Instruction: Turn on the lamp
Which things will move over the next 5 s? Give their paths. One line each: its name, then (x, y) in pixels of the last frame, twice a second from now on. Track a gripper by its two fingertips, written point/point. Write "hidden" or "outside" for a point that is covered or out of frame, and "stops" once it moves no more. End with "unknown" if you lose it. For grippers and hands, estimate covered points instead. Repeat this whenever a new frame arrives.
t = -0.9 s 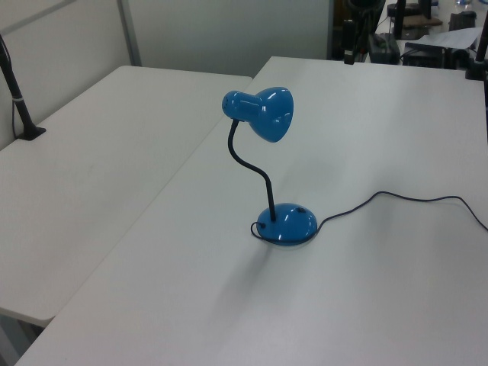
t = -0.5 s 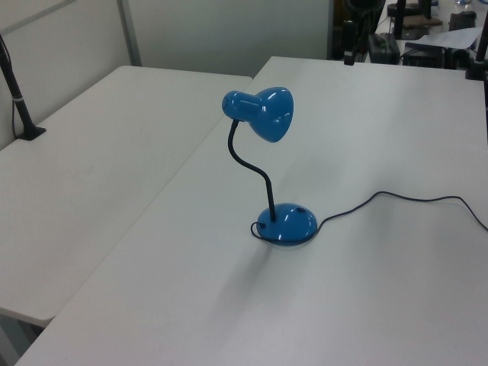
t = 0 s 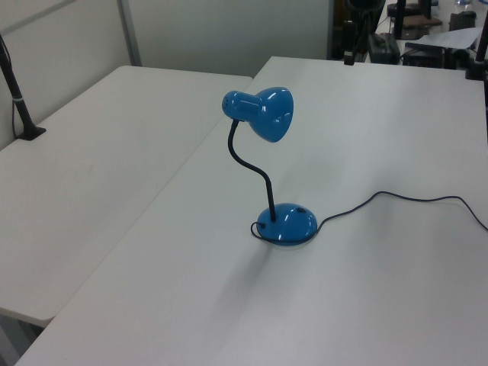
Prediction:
gripper: (361, 49)/(349, 65) (361, 50)/(349, 65) (356, 61)/(354, 64) (355, 63)/(355, 63) (353, 79)/(353, 79) (337, 134)/(337, 134) (316, 180)/(316, 180) (301, 205)/(301, 205) (295, 210)/(295, 210) stops

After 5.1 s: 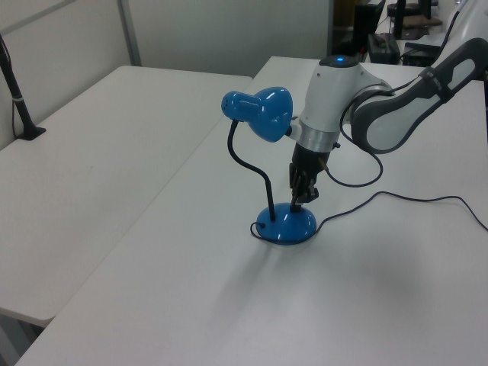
gripper: (294, 210)/(294, 210) (293, 209)/(293, 209) (294, 208)/(294, 209) (295, 208)/(295, 209) (301, 208)/(301, 208) (301, 208)/(301, 208) (300, 209)/(301, 209) (307, 203)/(307, 203) (349, 148)/(349, 148) (364, 83)/(363, 86) (365, 53)/(357, 68)

